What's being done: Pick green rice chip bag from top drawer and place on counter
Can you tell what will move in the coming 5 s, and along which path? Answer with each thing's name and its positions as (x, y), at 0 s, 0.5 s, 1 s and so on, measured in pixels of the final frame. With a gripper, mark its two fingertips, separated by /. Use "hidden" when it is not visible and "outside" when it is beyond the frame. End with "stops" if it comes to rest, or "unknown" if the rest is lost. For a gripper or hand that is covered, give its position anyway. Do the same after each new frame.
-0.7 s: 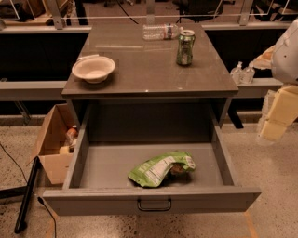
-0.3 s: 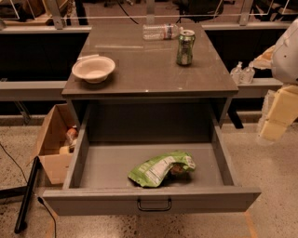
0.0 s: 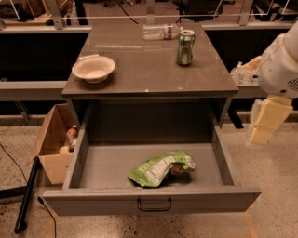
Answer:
robot gripper: (237, 70)/(250, 146) (210, 83)/(227, 151) (189, 96)/(213, 158) (176, 105)/(206, 164) (171, 112)/(203, 168) (165, 119)/(199, 172) (159, 125)/(192, 175) (154, 132)/(186, 180) (150, 140)/(183, 185) (153, 154)/(171, 179) (156, 158)/(167, 174)

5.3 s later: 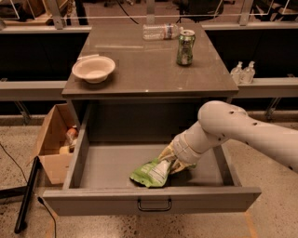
green rice chip bag: (162, 169) (169, 157) (181, 137) (192, 117) (195, 100) (182, 86) (172, 78) (164, 71) (157, 66) (153, 66) (153, 68)
robot gripper: (158, 158)/(169, 173) (165, 146)/(174, 161) (177, 125)/(185, 142) (188, 105)/(197, 122) (193, 86)/(200, 104) (181, 71)/(189, 89) (170, 64)/(179, 81) (162, 58)/(170, 74) (154, 53)/(161, 69) (151, 51)/(160, 74) (156, 44)/(172, 89)

